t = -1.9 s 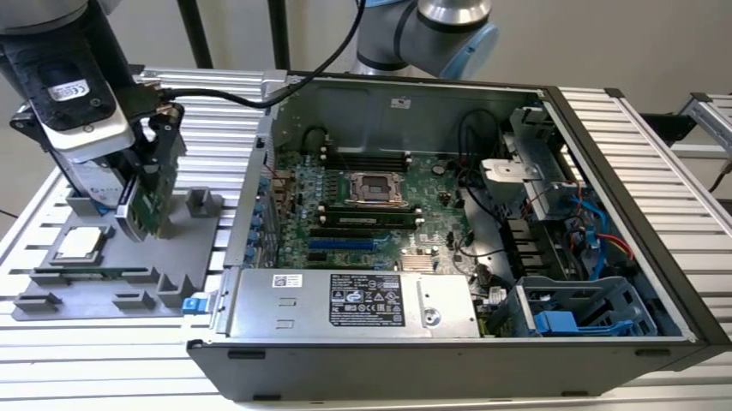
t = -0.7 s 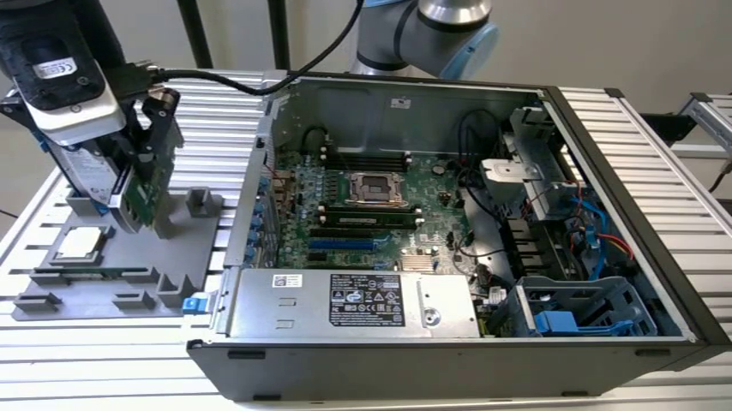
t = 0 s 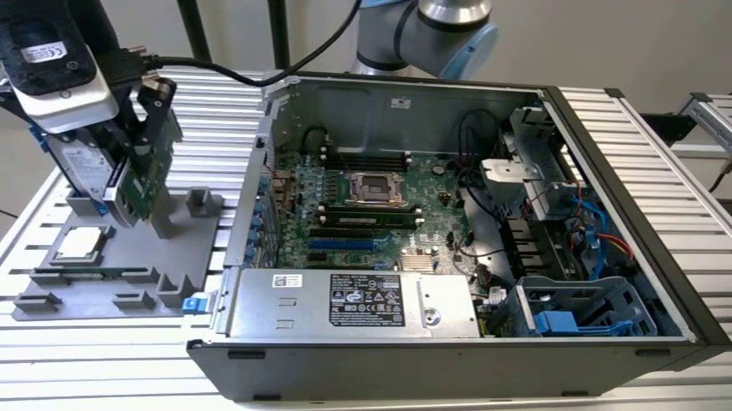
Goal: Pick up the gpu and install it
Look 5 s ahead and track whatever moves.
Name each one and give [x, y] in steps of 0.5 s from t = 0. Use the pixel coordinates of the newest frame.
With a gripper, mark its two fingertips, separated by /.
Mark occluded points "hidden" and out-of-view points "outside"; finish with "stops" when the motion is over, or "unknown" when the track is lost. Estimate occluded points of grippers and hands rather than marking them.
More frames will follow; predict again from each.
graphics card: [143, 170] [140, 164] [137, 159] [135, 155] [132, 150] [130, 146] [133, 144] [139, 144] [145, 144] [151, 144] [159, 144]
gripper: [137, 169]/[137, 169] [134, 163]/[134, 163] [131, 158]/[131, 158] [129, 154]/[129, 154] [126, 148]/[126, 148] [123, 143]/[123, 143] [123, 142]/[123, 142] [127, 142]/[127, 142] [139, 143]/[139, 143] [148, 143]/[148, 143] [156, 143]/[156, 143]

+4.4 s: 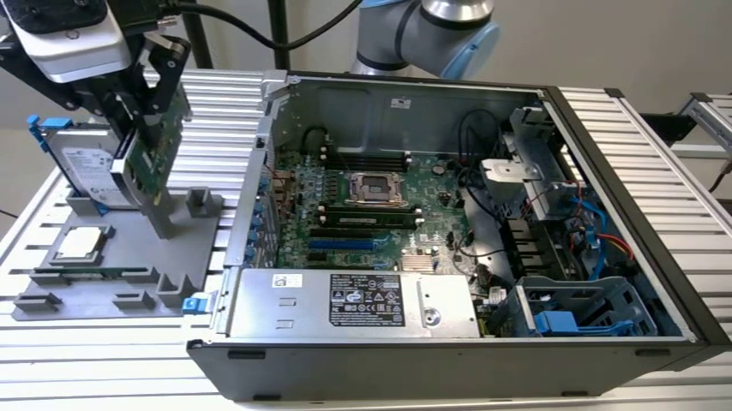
graphics card: [150, 144] [157, 144] [165, 144] [173, 144] [180, 144] [188, 144] [195, 144] [204, 144] [214, 144] [224, 144] [234, 143]
gripper: [146, 143]/[146, 143] [155, 143]/[155, 143] [163, 143]/[163, 143] [171, 143]/[171, 143] [179, 143]/[179, 143] [186, 143]/[186, 143] [194, 143]/[194, 143] [203, 143]/[203, 143] [214, 143]/[214, 143] [225, 143]/[225, 143] [236, 143]/[236, 143]

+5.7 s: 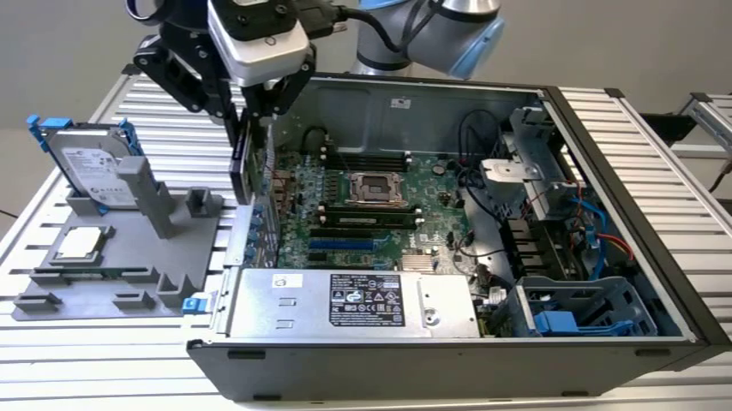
graphics card: [248, 143] [260, 143] [272, 143] [285, 143] [300, 143] [314, 143] [328, 143] [340, 143] [351, 143] [358, 143] [365, 143]
gripper: [252, 143]/[252, 143] [263, 144]/[263, 144] [276, 144]/[276, 144] [290, 144]/[290, 144] [305, 144]/[305, 144] [319, 144]/[319, 144] [331, 145]/[331, 145] [342, 145]/[342, 145] [352, 145]/[352, 145] [358, 145]/[358, 145] [365, 145]/[365, 145]

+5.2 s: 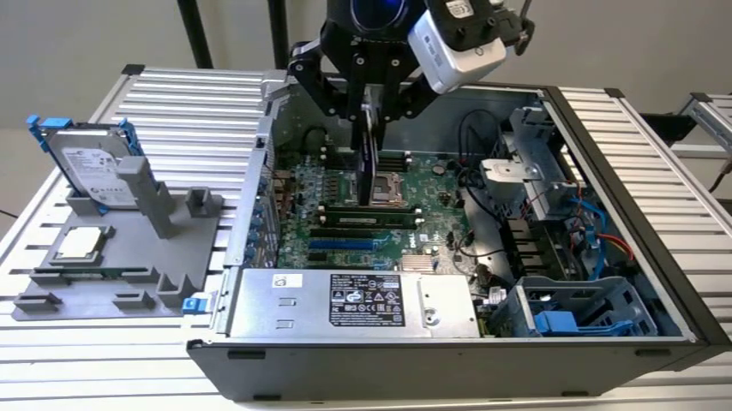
graphics card: [368, 143] [376, 143] [382, 143] stops
gripper: [367, 145]/[367, 145] [375, 145]/[375, 145] [382, 145]/[382, 145] stops

